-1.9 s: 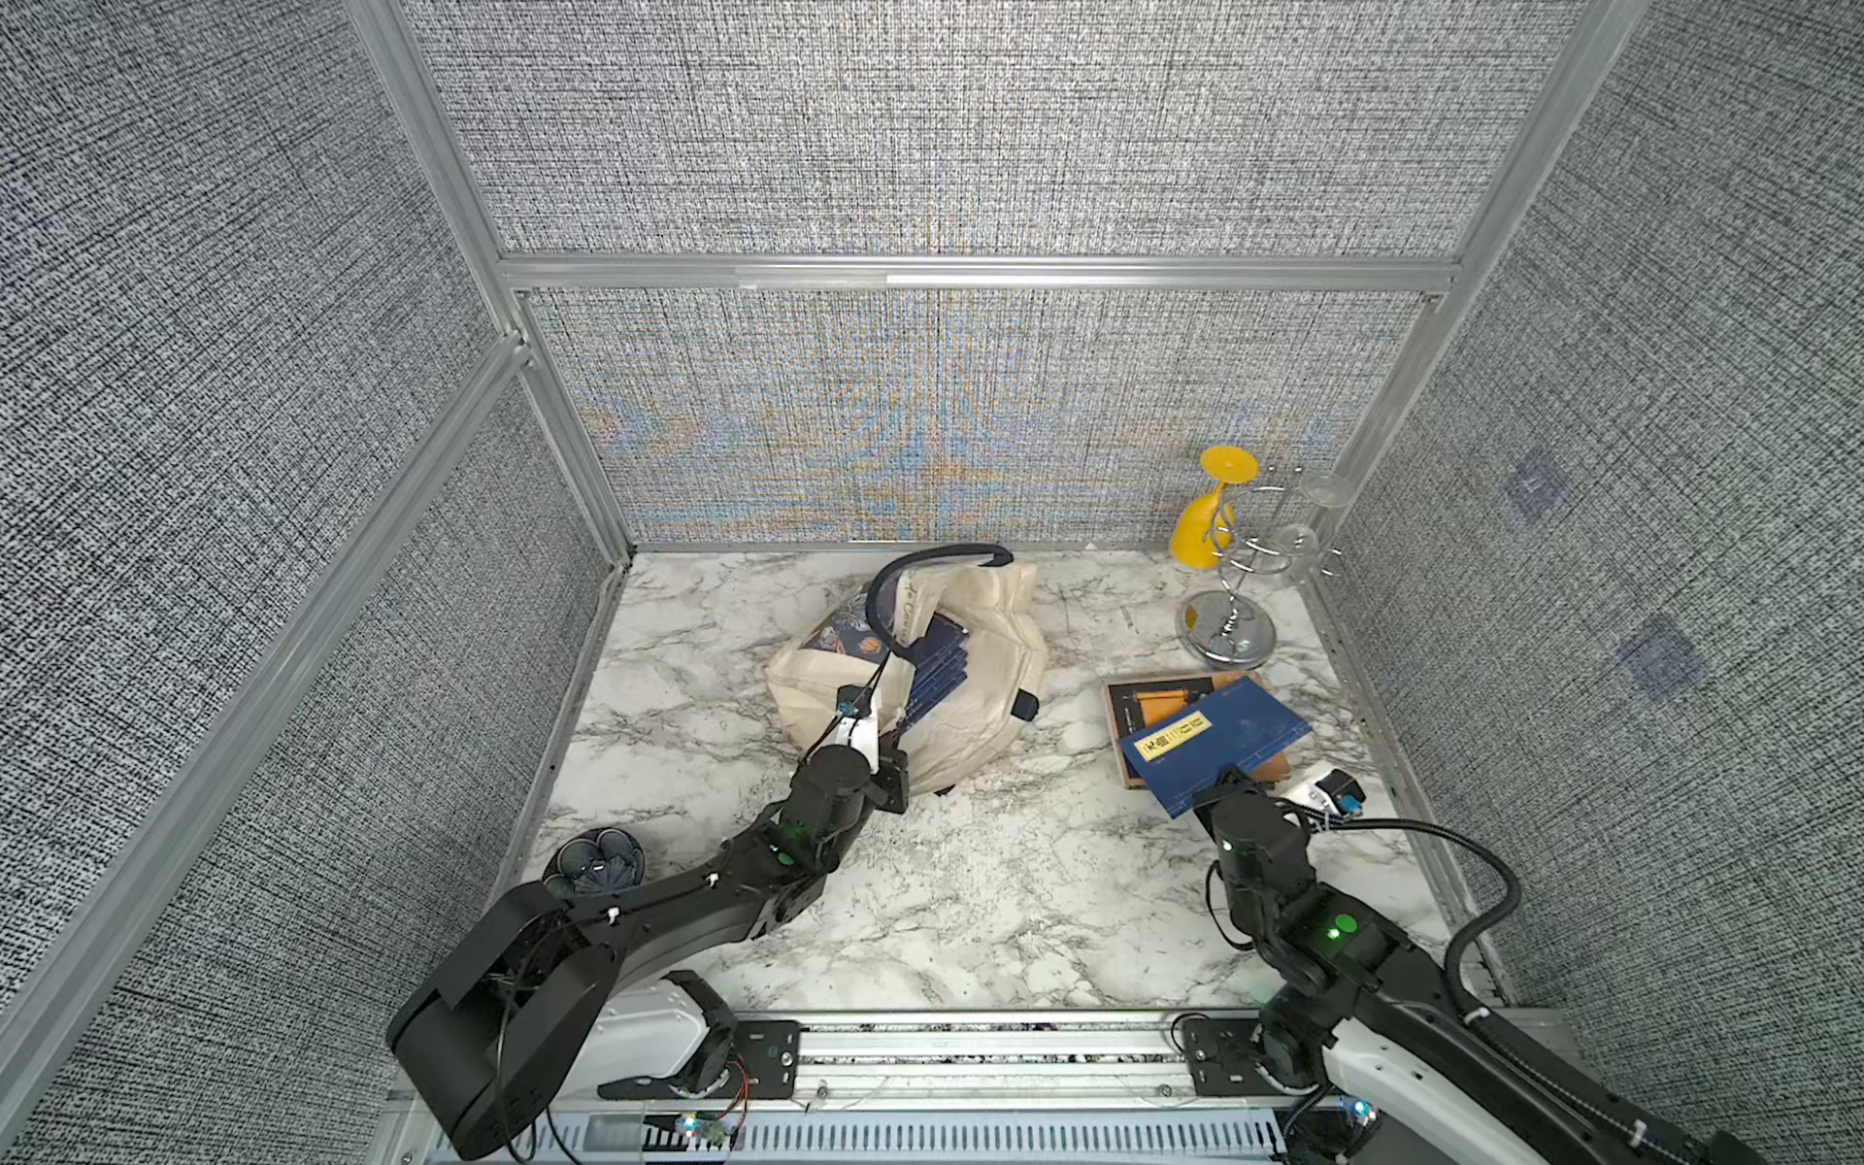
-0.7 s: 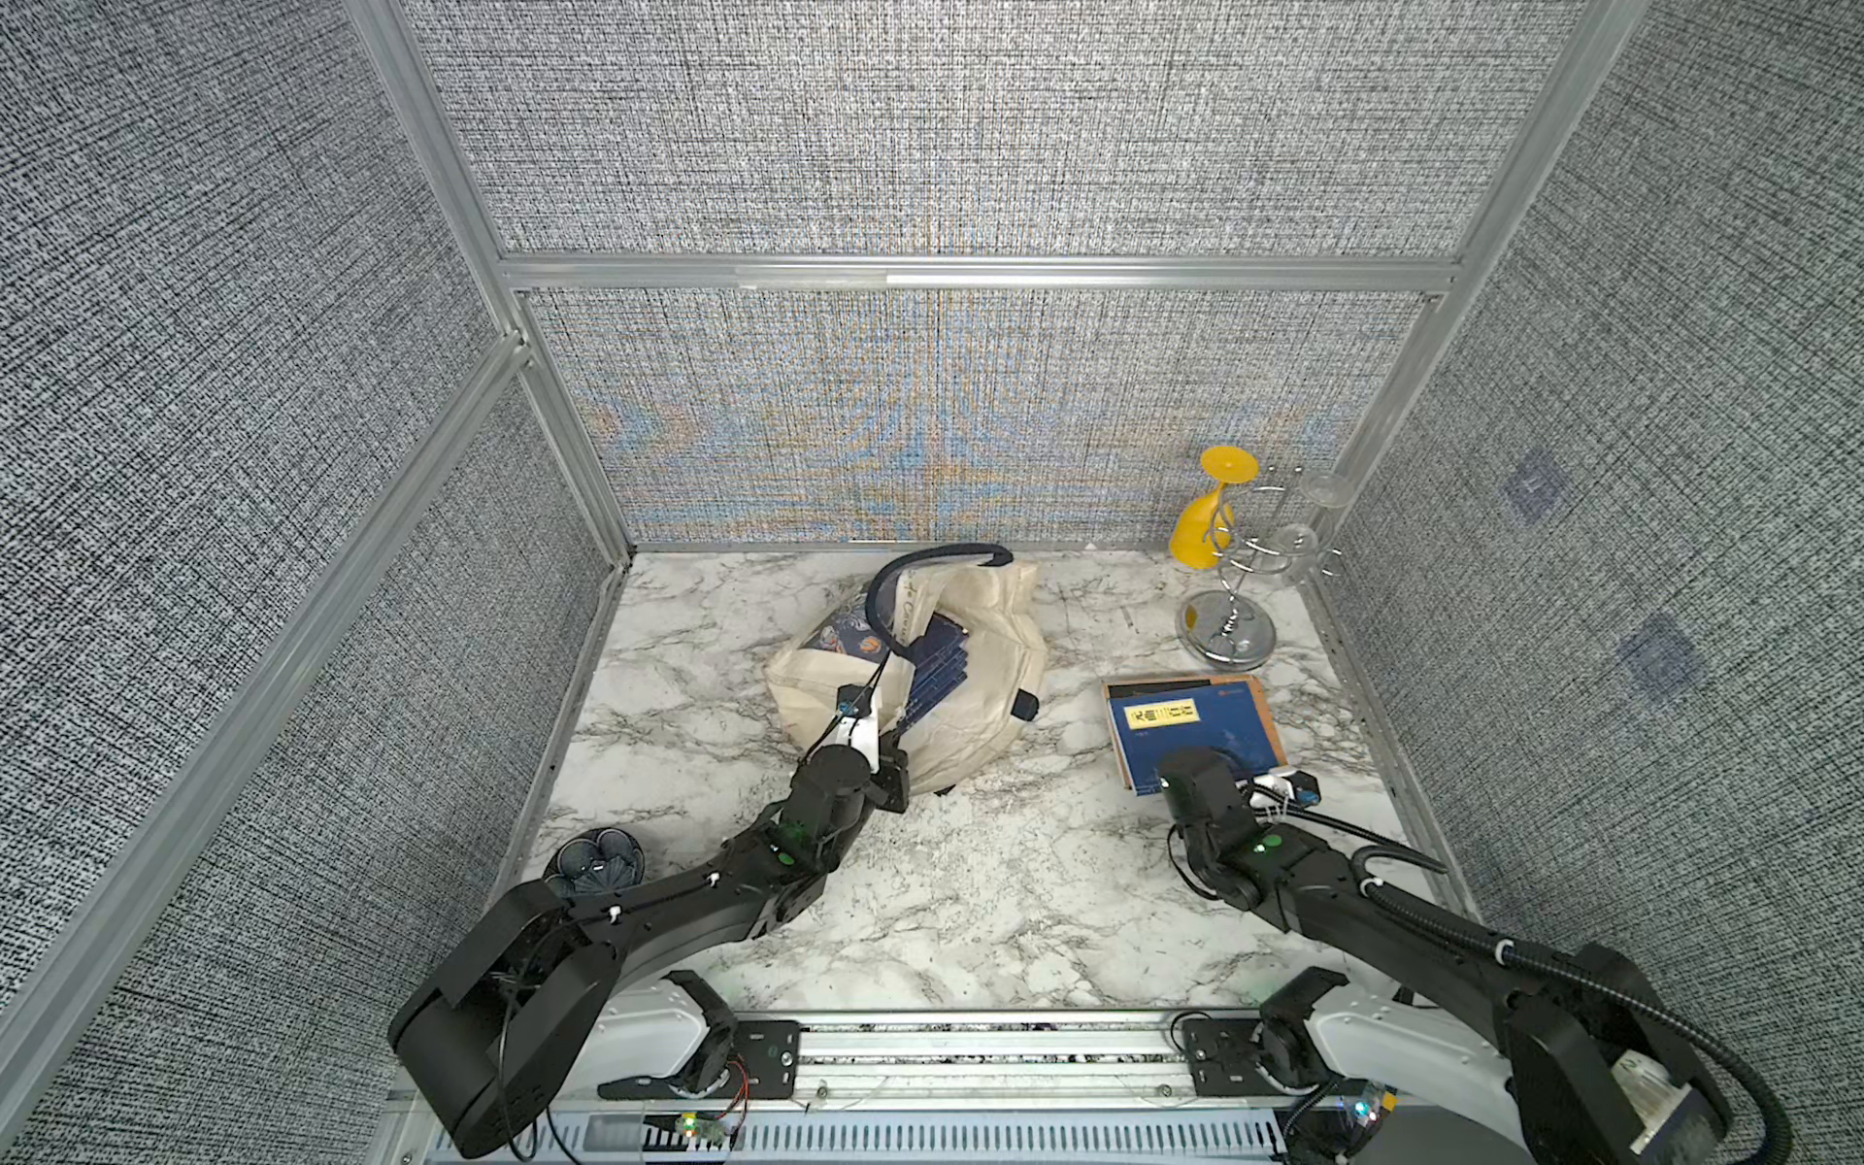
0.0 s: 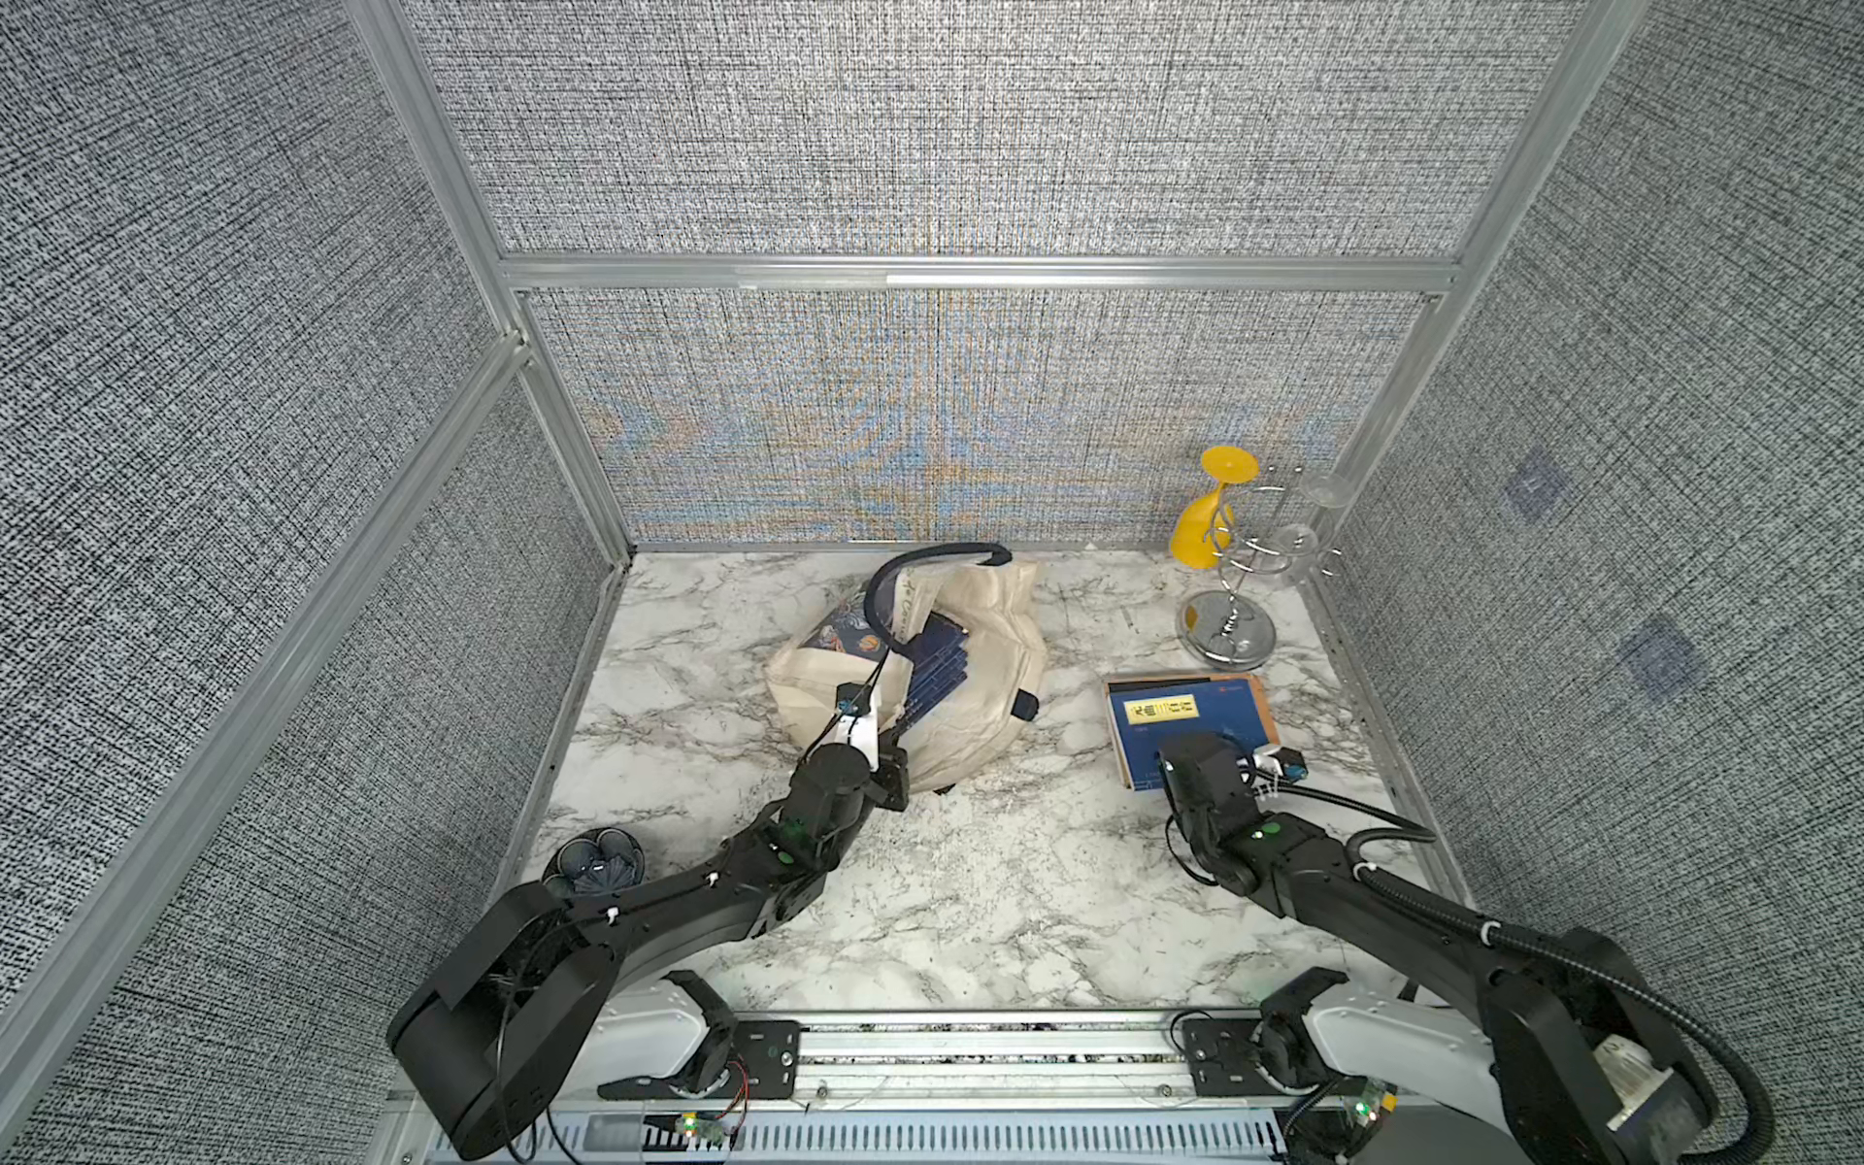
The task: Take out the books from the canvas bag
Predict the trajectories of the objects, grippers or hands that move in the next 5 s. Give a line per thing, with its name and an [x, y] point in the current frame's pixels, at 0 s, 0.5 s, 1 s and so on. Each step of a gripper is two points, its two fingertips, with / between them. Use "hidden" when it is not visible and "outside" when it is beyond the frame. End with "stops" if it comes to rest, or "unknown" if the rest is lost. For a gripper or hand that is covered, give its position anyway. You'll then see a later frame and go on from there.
robot's left gripper: [894, 729]/[897, 729] [893, 728]/[896, 728] [879, 734]/[882, 735] [864, 752]/[867, 752] stops
robot's right gripper: [1175, 742]/[1191, 783] [1161, 734]/[1184, 788] [1065, 711]/[1107, 746] [906, 711]/[950, 729] [869, 699]/[902, 715] [878, 686]/[906, 704] [879, 657]/[900, 670] [888, 665]/[908, 678] [895, 675]/[915, 689] [884, 670]/[903, 685] [871, 662]/[891, 677]

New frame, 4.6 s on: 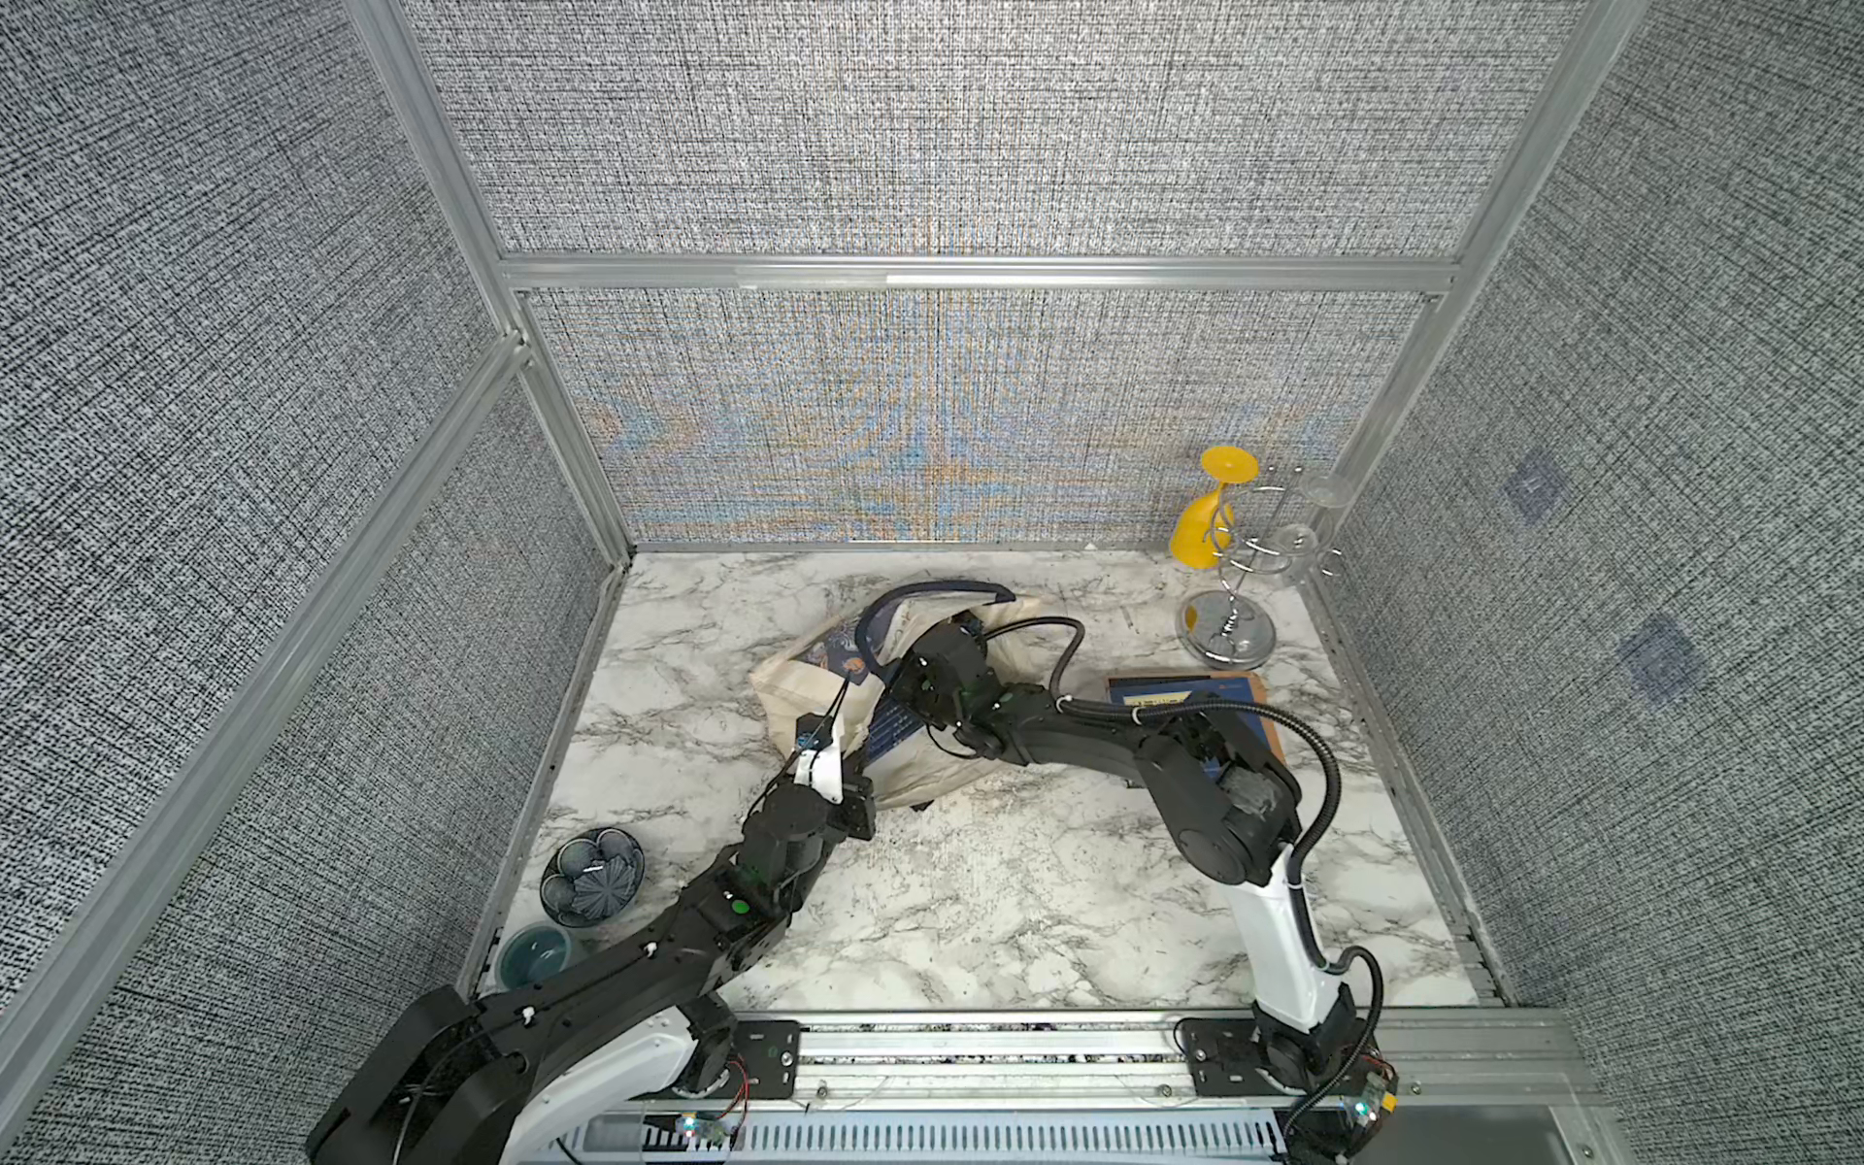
cream canvas bag: [894, 693] [892, 693] [889, 693] [885, 693] [881, 693] [871, 700] [862, 705] [853, 704] [836, 702] stops
dark navy book with yellow label: [894, 693] [890, 692] [886, 691] [882, 690] [878, 690] [870, 699] [861, 704] [851, 701] [840, 699] stops
robot's left gripper: [862, 749]/[864, 750] [862, 749]/[864, 750] [863, 749]/[865, 750] [863, 751]/[866, 751] [863, 751]/[866, 752] [833, 762]/[836, 763] [821, 779]/[824, 779] stops
robot's right gripper: [880, 667]/[900, 683] [873, 657]/[892, 672] [871, 671]/[892, 687] [864, 674]/[886, 695] [865, 663]/[882, 680] [893, 681]/[911, 696] [869, 677]/[888, 692] [862, 669]/[874, 678] [834, 670]/[849, 684] [835, 679]/[838, 682] [866, 686]/[867, 687]

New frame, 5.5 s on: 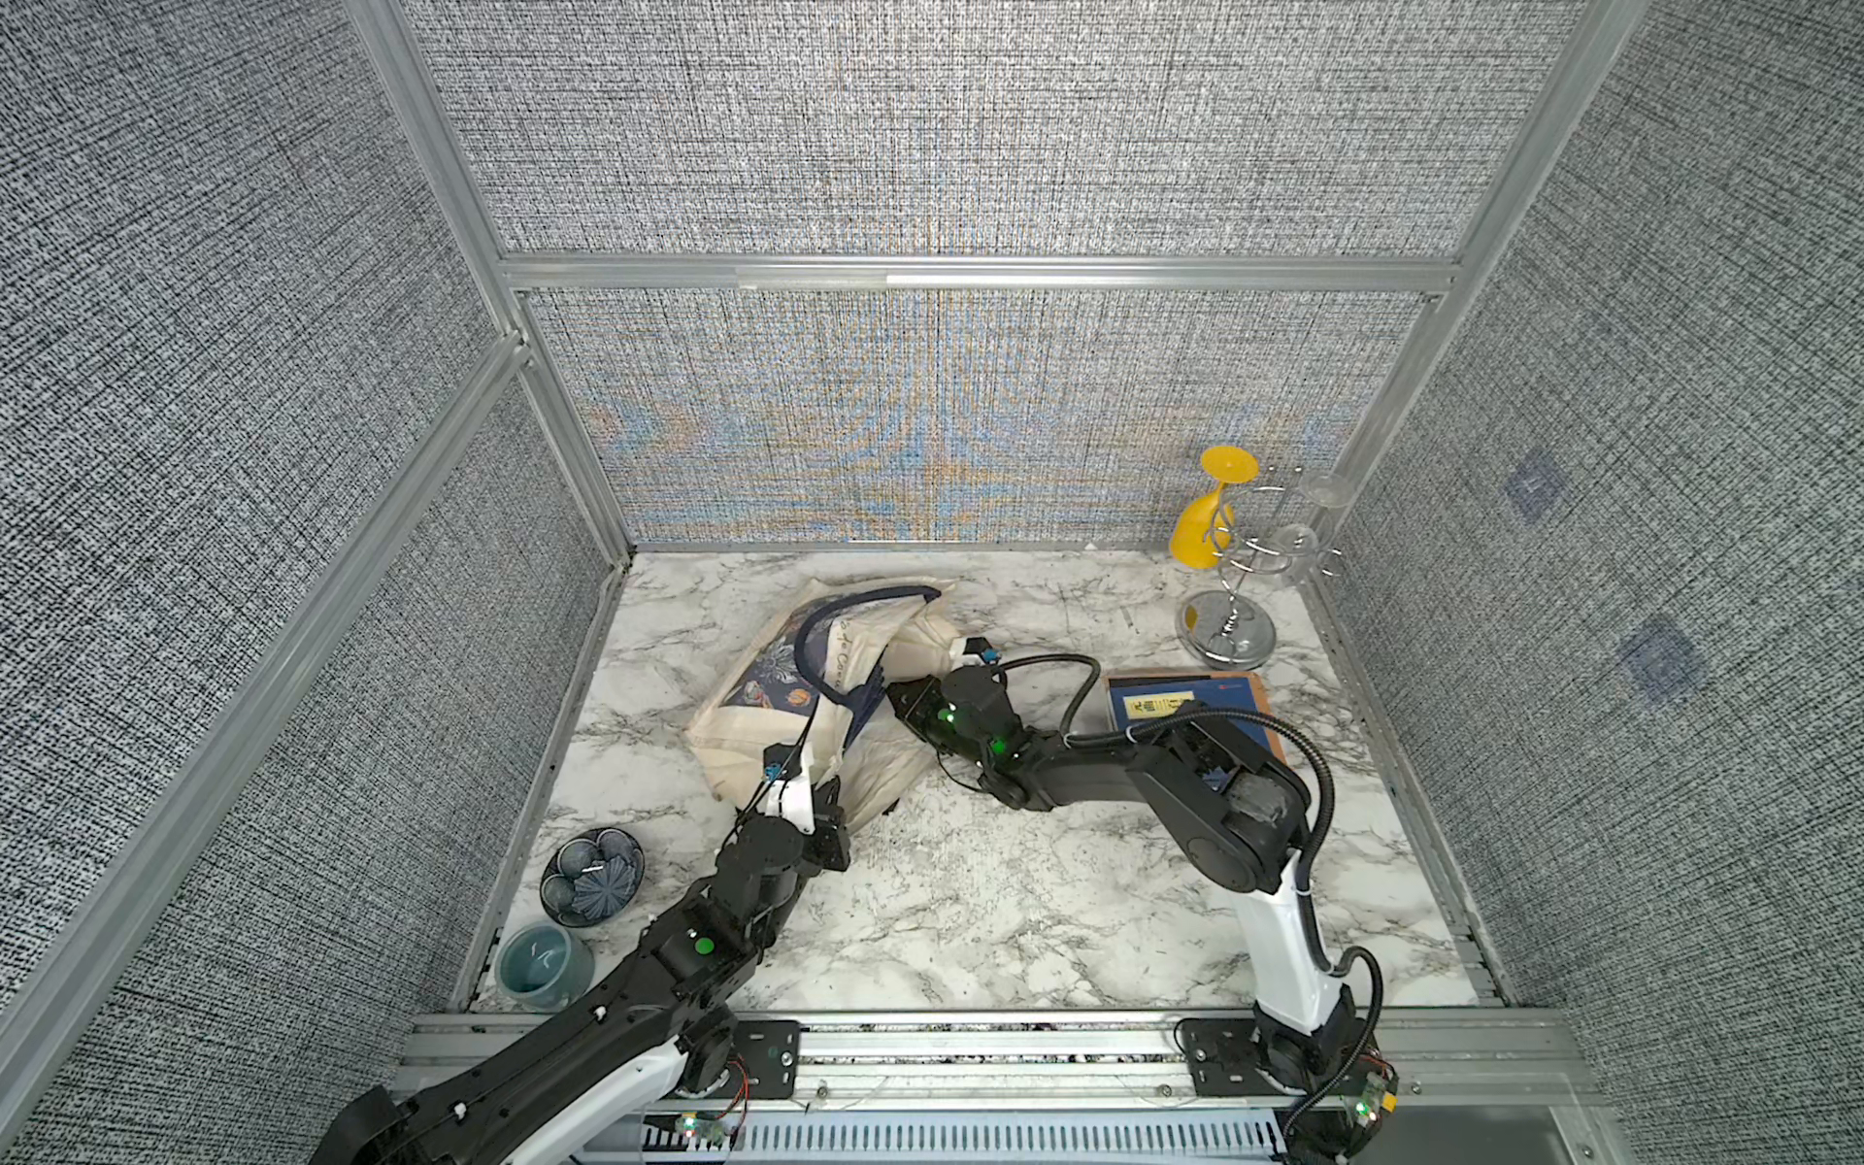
robot's right gripper: [889, 687]/[892, 691] [837, 695]/[853, 709] [859, 708]/[861, 710] [869, 706]/[882, 717] [869, 700]/[879, 708] [860, 690]/[867, 694] [867, 719]/[879, 727] stops

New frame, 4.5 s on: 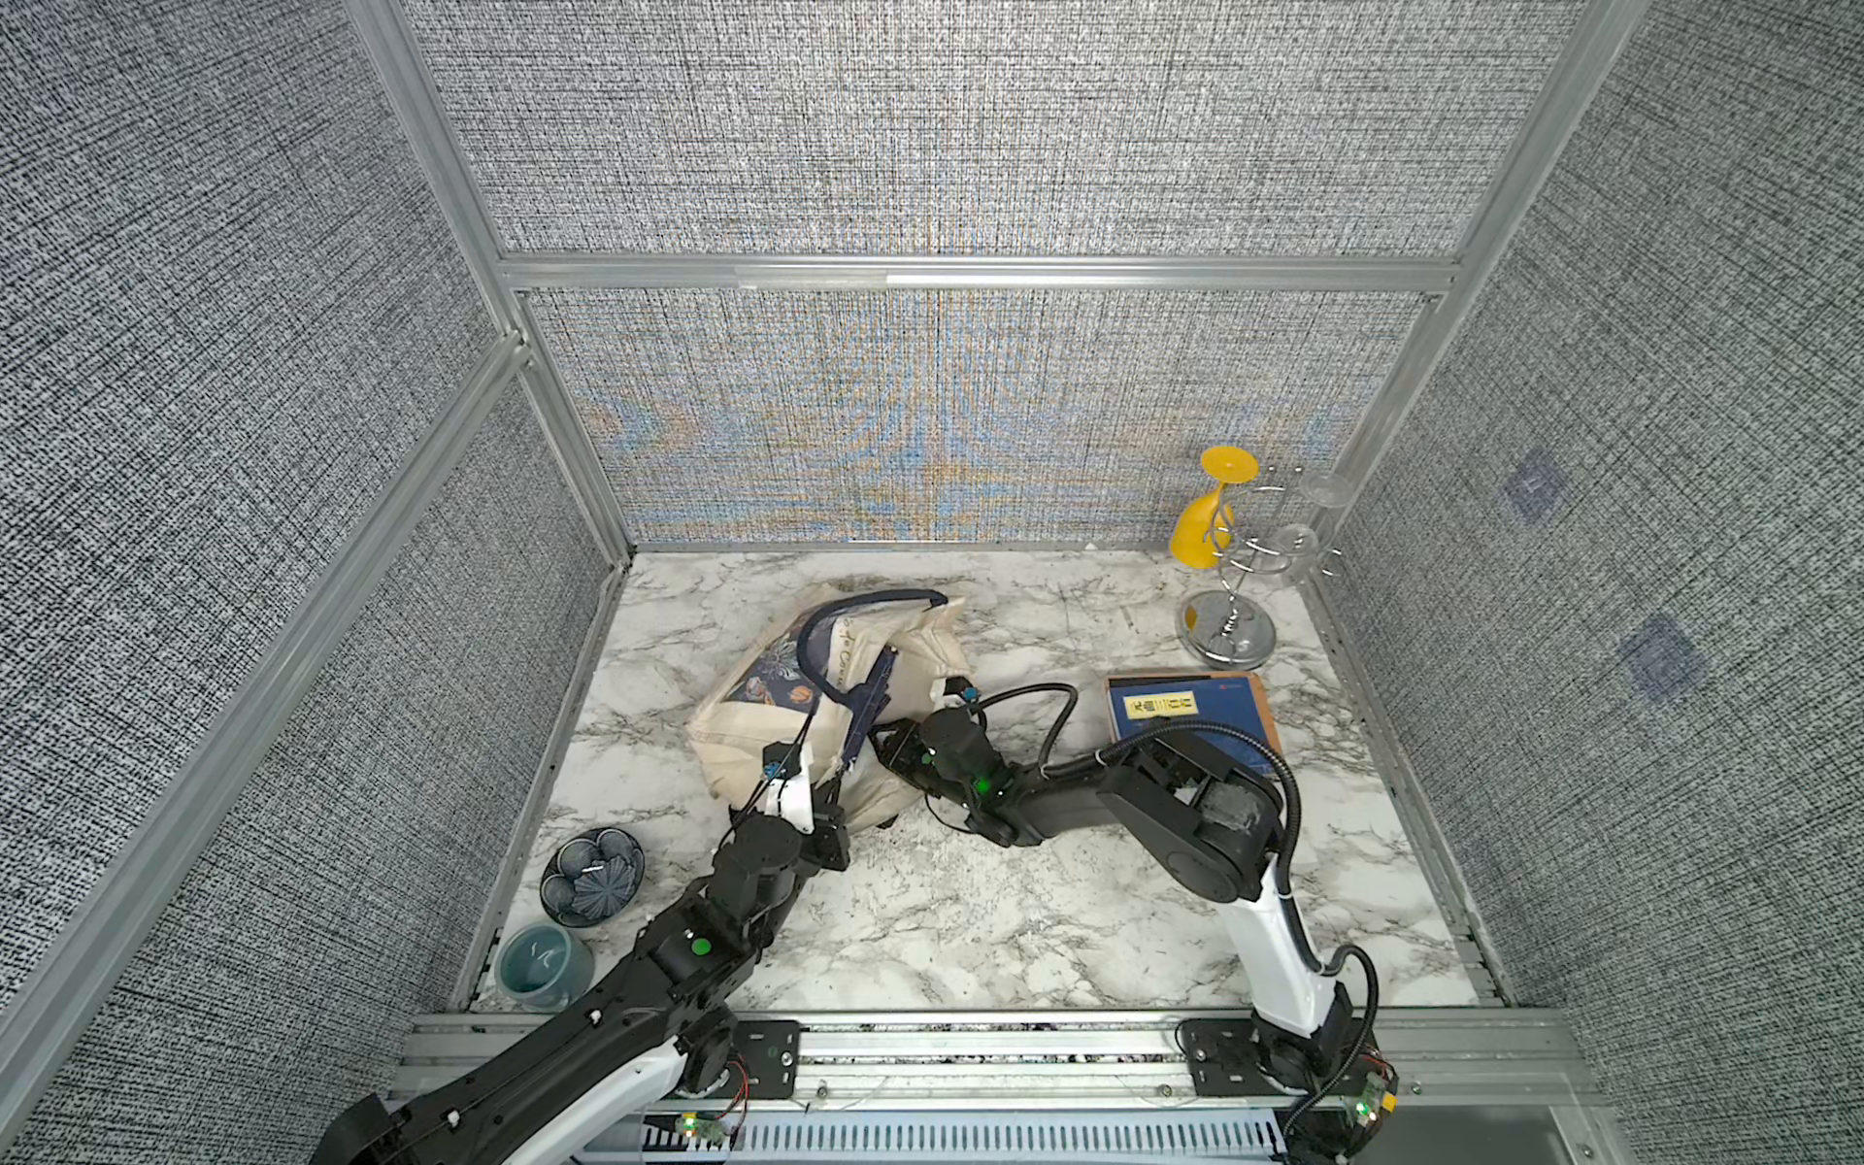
robot's right gripper: [869, 732]/[883, 741] [866, 730]/[879, 740] [849, 726]/[863, 735] [860, 729]/[860, 729] [847, 720]/[860, 728] [833, 725]/[845, 731] [831, 719]/[831, 719] [869, 725]/[869, 725] [830, 707]/[852, 715] [804, 732]/[834, 747] [805, 717]/[830, 730]

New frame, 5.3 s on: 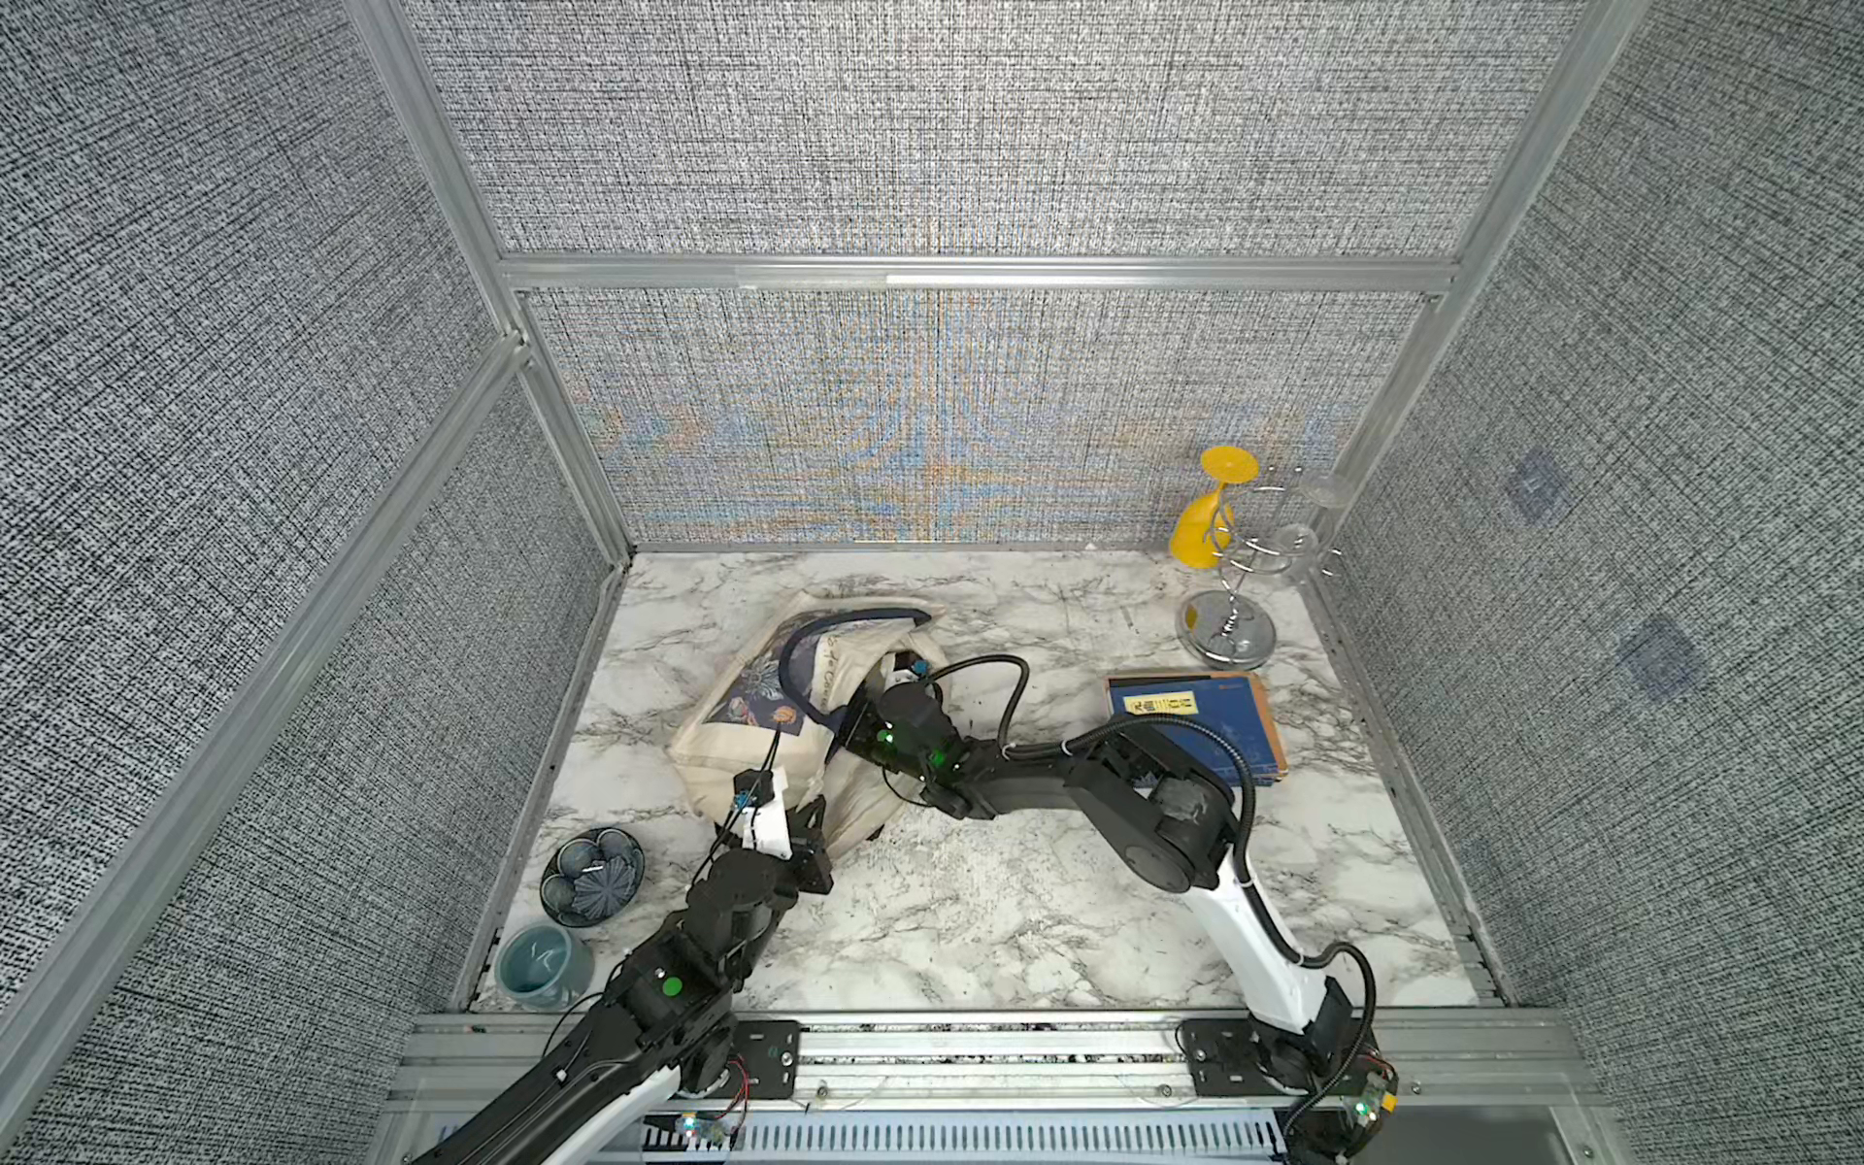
dark navy book with yellow label: [824, 719] [821, 719] [840, 719] [868, 720] [865, 723] [856, 728] [850, 728] [849, 728] [848, 728] [849, 728] [871, 728]
robot's right gripper: [818, 710]/[839, 721] [816, 699]/[833, 706] [851, 704]/[855, 706] [888, 708]/[904, 716] [889, 727]/[908, 737] [882, 727]/[885, 728] [856, 725]/[873, 730] [849, 733]/[868, 738] [821, 734]/[837, 737] [833, 739]/[834, 739] [887, 741]/[888, 741]

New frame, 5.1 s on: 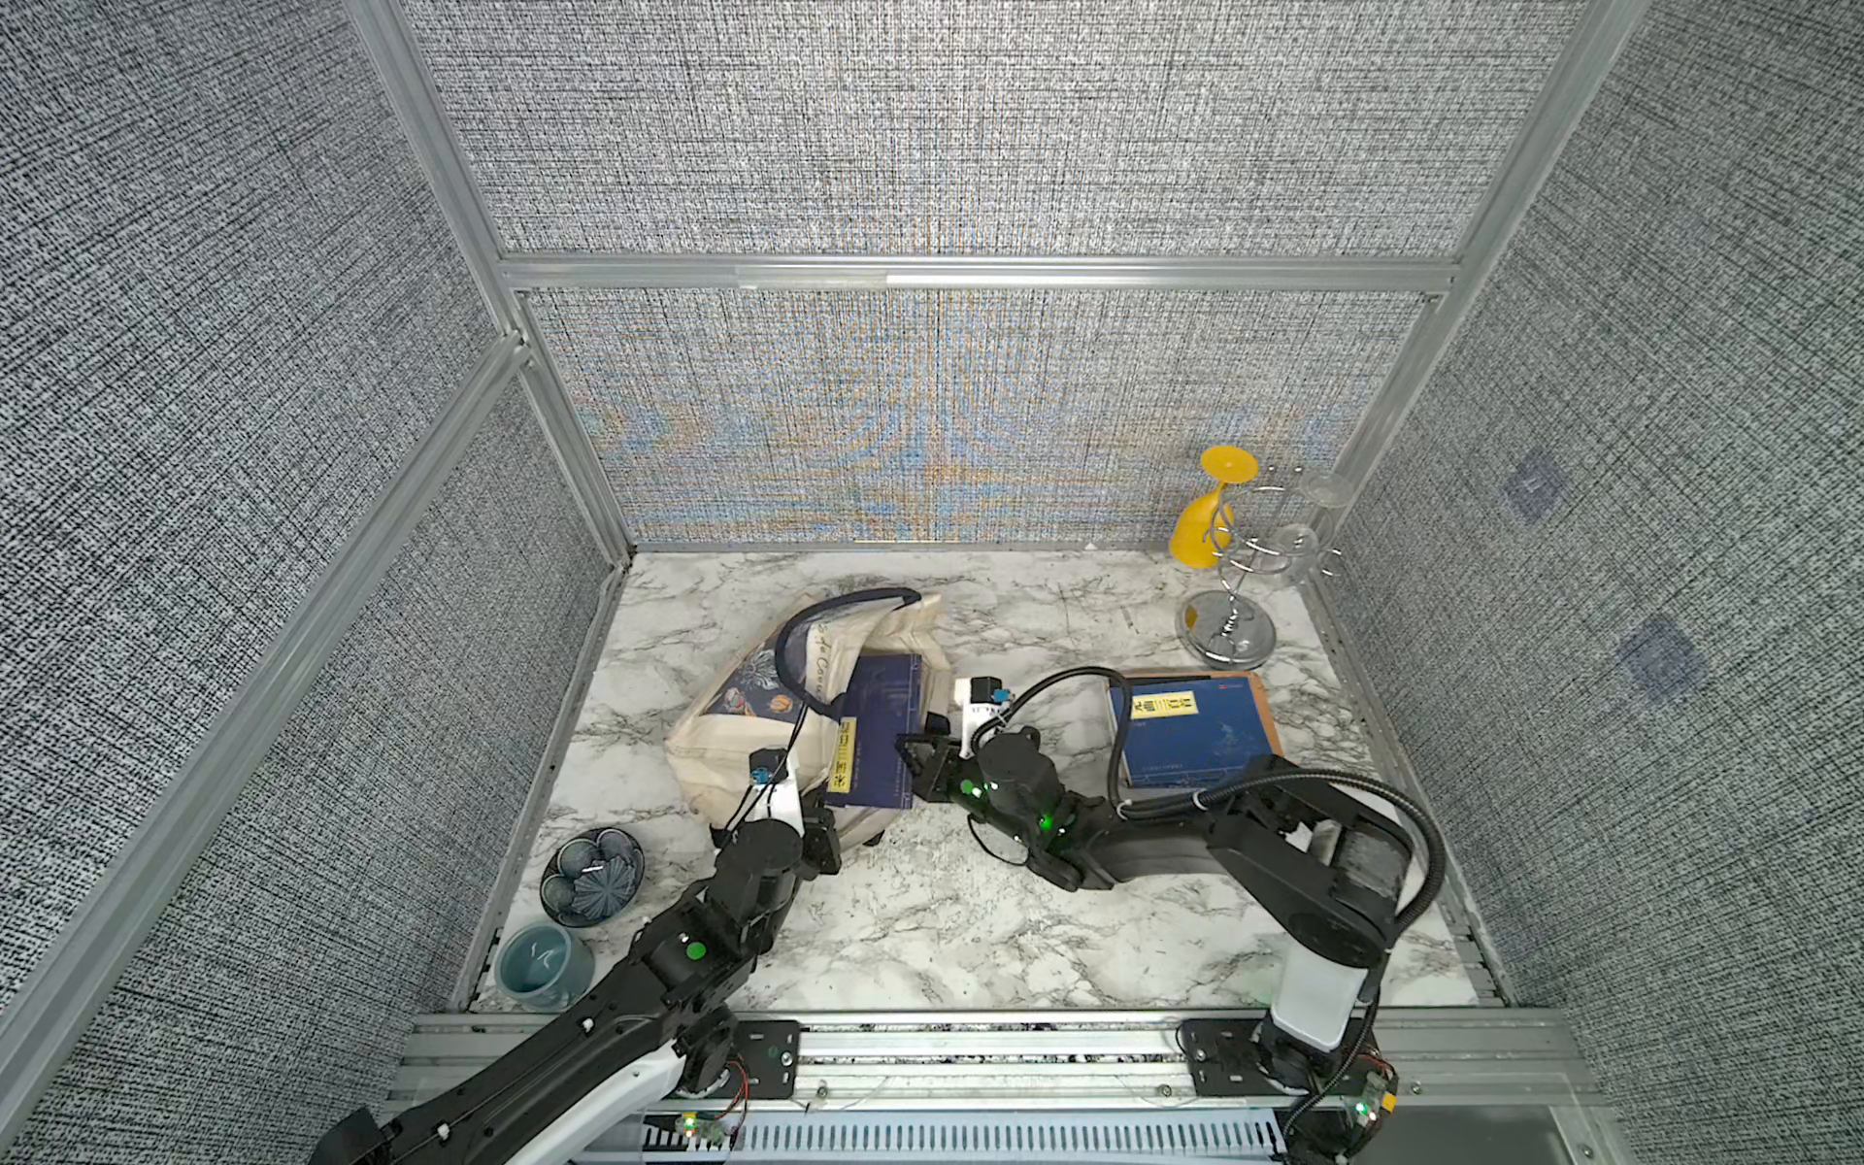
dark navy book with yellow label: [874, 728] [1005, 696] [1212, 751] [1258, 828] [1229, 850] [1204, 832] [1197, 814] stops
robot's right gripper: [897, 739]/[899, 739] [1027, 716]/[1028, 717] [1223, 774]/[1225, 775] [1270, 856]/[1272, 858] [1238, 884]/[1239, 886] [1210, 865]/[1211, 868] [1195, 835]/[1197, 840] [1168, 801]/[1201, 855] [1084, 754]/[1133, 784] [884, 743]/[924, 748] [844, 739]/[880, 747]

